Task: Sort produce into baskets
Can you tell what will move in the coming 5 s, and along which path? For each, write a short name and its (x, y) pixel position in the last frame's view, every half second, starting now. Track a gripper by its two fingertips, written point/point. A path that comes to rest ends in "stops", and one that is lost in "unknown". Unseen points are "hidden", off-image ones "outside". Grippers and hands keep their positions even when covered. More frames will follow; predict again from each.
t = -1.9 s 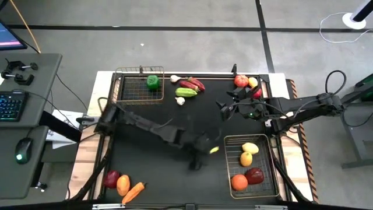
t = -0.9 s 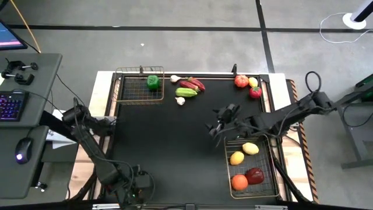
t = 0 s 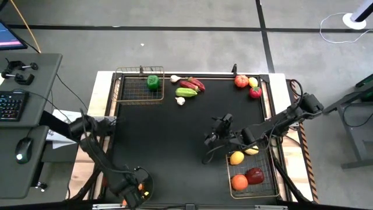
orange carrot: (133, 193) (132, 197) (130, 197) hidden hidden hidden hidden hidden (143, 96) stops
left gripper: (142, 191)/(124, 187) (139, 196)/(124, 191) (137, 196)/(125, 191) (142, 188)/(134, 185) (155, 165)/(147, 167) (153, 130)/(149, 135) (142, 90)/(143, 97) (144, 87)/(146, 98) (146, 83)/(149, 99) (151, 114)/(148, 131) (144, 151)/(132, 165)

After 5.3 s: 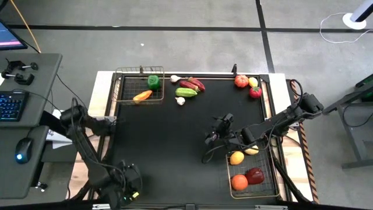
orange-brown potato: hidden hidden hidden hidden hidden hidden (149, 88) hidden (149, 92) (145, 95) (143, 97)
left gripper: (128, 170)/(112, 178) (126, 184)/(108, 182) (125, 184)/(109, 182) (123, 186)/(111, 181) (125, 187)/(114, 182) (135, 175)/(124, 172) (142, 116)/(146, 117) (146, 81)/(153, 88) (146, 77)/(156, 87) (162, 91)/(167, 107) (170, 130)/(173, 148)
right gripper: (206, 134)/(213, 117) (206, 134)/(213, 117) (206, 134)/(213, 117) (206, 134)/(213, 117) (206, 134)/(213, 117) (206, 134)/(213, 117) (206, 134)/(213, 117) (206, 134)/(213, 117) (206, 134)/(213, 117) (206, 134)/(213, 117) (201, 124)/(209, 111)

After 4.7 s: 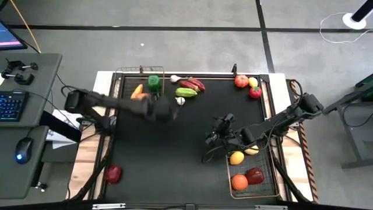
light green gourd: (186, 92) (186, 92) (186, 92) (185, 92) (178, 93) (173, 94) stops
red sweet potato: (189, 86) (189, 86) (189, 86) hidden hidden hidden hidden hidden (184, 90) hidden (203, 110)
white garlic bulb: (180, 100) (180, 100) (180, 100) (180, 100) (180, 100) (179, 103) (178, 106) stops
left gripper: (173, 99)/(173, 119) (169, 151)/(173, 167) (164, 146)/(166, 165) (164, 146)/(165, 164) (163, 146)/(165, 163) (162, 145)/(164, 163) (162, 145)/(164, 162) (161, 145)/(164, 162) (161, 145)/(164, 162) (161, 146)/(162, 163) (161, 147)/(161, 165)
right gripper: (206, 134)/(213, 117) (197, 117)/(206, 106) (183, 103)/(184, 85) (182, 102)/(179, 83) (181, 102)/(176, 83) (180, 104)/(174, 84) (180, 104)/(174, 85) (182, 101)/(177, 84) (181, 97)/(179, 84) (181, 95)/(181, 86) (200, 114)/(205, 106)

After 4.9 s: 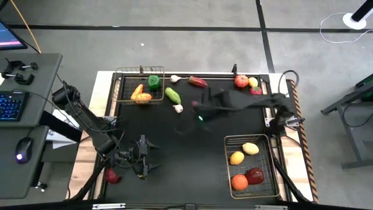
red sweet potato: (200, 106) (217, 125) (233, 144) (216, 131) (183, 105) (156, 86) (153, 87) (149, 94) stops
left gripper: (161, 148)/(161, 165) (161, 147)/(162, 164) (162, 146)/(164, 162) (163, 146)/(165, 163) (163, 153)/(162, 171) (161, 162)/(157, 181) (159, 162)/(156, 182) (159, 160)/(156, 179) stops
right gripper: (197, 110)/(201, 102) (214, 129)/(219, 122) (231, 148)/(238, 142) (217, 138)/(223, 132) (185, 115)/(191, 109) (157, 94)/(162, 89) (161, 92)/(164, 84) (174, 98)/(172, 84) (173, 116)/(176, 100) (174, 113)/(177, 103) (171, 109)/(173, 102)

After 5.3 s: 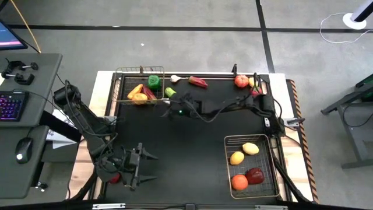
white garlic bulb: (167, 101) (162, 98) (158, 93) stops
left gripper: (159, 159)/(157, 177) (159, 157)/(158, 176) (160, 156)/(159, 174) (160, 156)/(159, 174) (160, 156)/(159, 174) (160, 156)/(159, 174) (161, 155)/(160, 173) (166, 149)/(166, 168) (179, 140)/(179, 159) (176, 136)/(174, 151) (174, 136)/(172, 146)
right gripper: (165, 105)/(168, 98) (161, 102)/(164, 94) (157, 98)/(161, 90) (158, 97)/(162, 89) (156, 102)/(161, 88) (174, 103)/(177, 87) (189, 100)/(192, 84) (192, 85)/(201, 78) (195, 89)/(201, 78) stops

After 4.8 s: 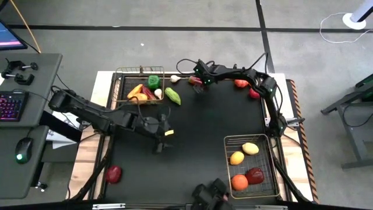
red eggplant with green stem: (198, 81) (195, 81) (202, 97) (197, 98) (192, 100) (174, 93) (153, 83) (150, 92) stops
left gripper: (174, 136)/(173, 146) (173, 137)/(171, 145) (167, 140)/(166, 148) (166, 134)/(165, 146) (165, 128)/(163, 145) (160, 120)/(161, 138) (153, 112)/(158, 129) stops
right gripper: (198, 88)/(201, 78) (195, 88)/(199, 78) (204, 103)/(207, 94) (199, 106)/(203, 97) (195, 108)/(199, 100) (177, 101)/(181, 93) (156, 90)/(160, 83) (154, 97)/(158, 76) (176, 92)/(172, 78) (176, 103)/(174, 85) (173, 103)/(175, 89)

